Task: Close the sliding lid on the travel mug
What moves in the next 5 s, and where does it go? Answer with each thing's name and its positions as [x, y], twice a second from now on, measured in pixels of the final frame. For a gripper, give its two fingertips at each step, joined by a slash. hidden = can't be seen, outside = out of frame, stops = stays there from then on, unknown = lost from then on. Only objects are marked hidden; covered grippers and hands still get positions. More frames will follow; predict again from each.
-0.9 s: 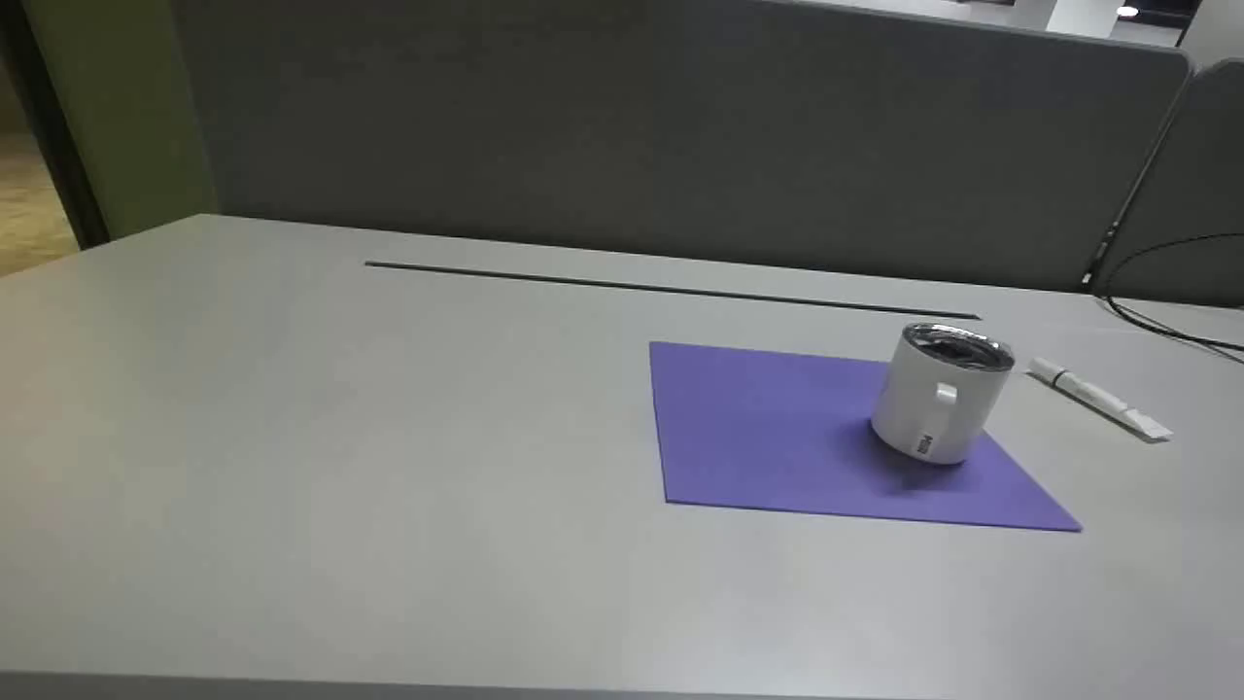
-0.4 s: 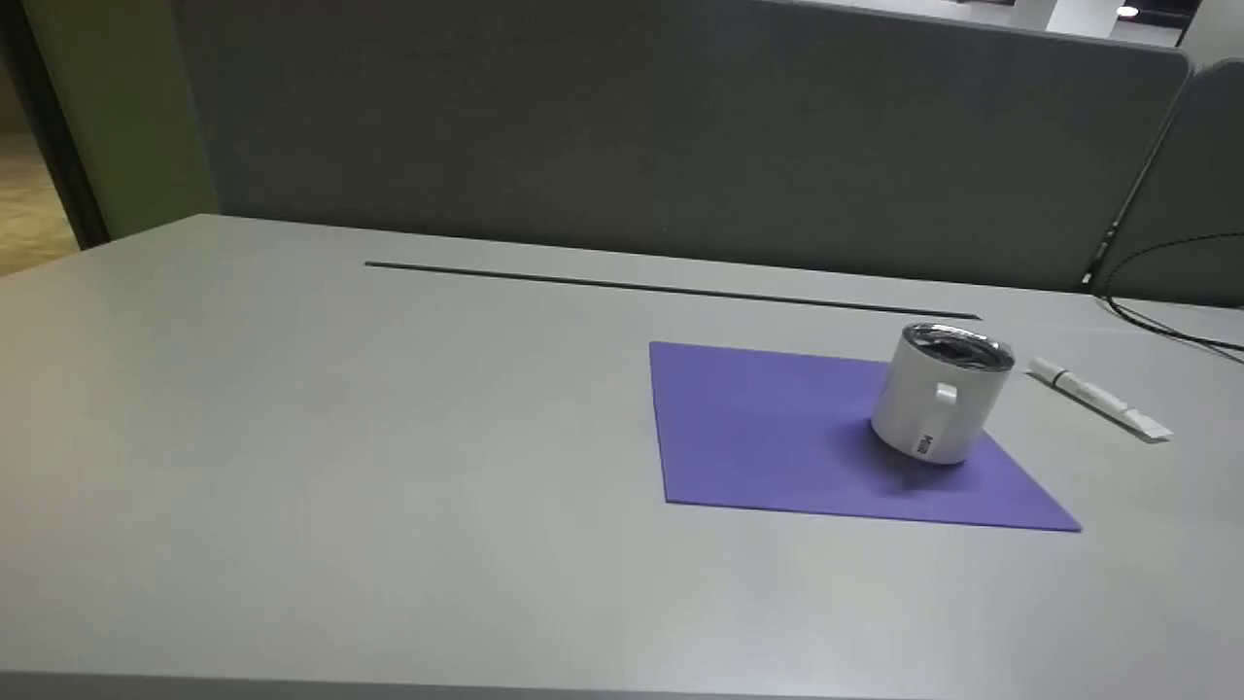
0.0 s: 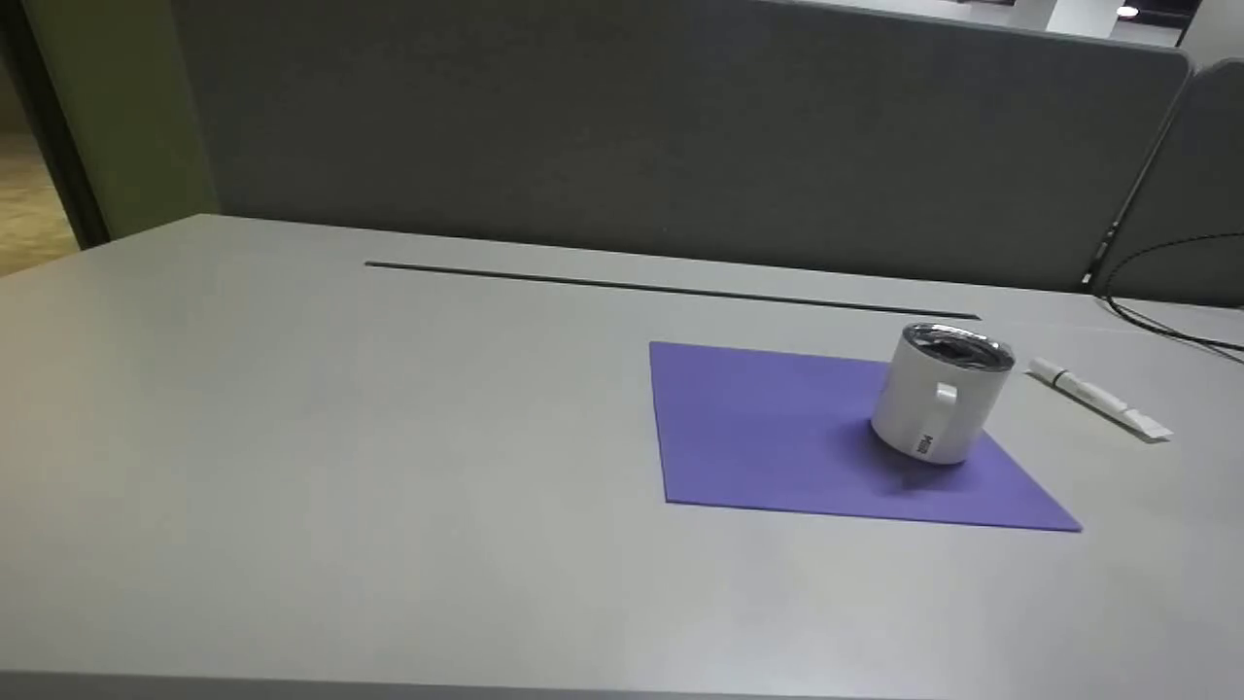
black robot gripper: outside [1156, 186]/[1217, 188] [1024, 237]/[1038, 241] [1039, 243]/[1053, 247] [1030, 257]/[1046, 261] [987, 307]/[1003, 310] [955, 349]/[970, 351] [948, 350]/[964, 352] [941, 349]/[957, 352] [936, 347]/[950, 351] [928, 324]/[942, 328]

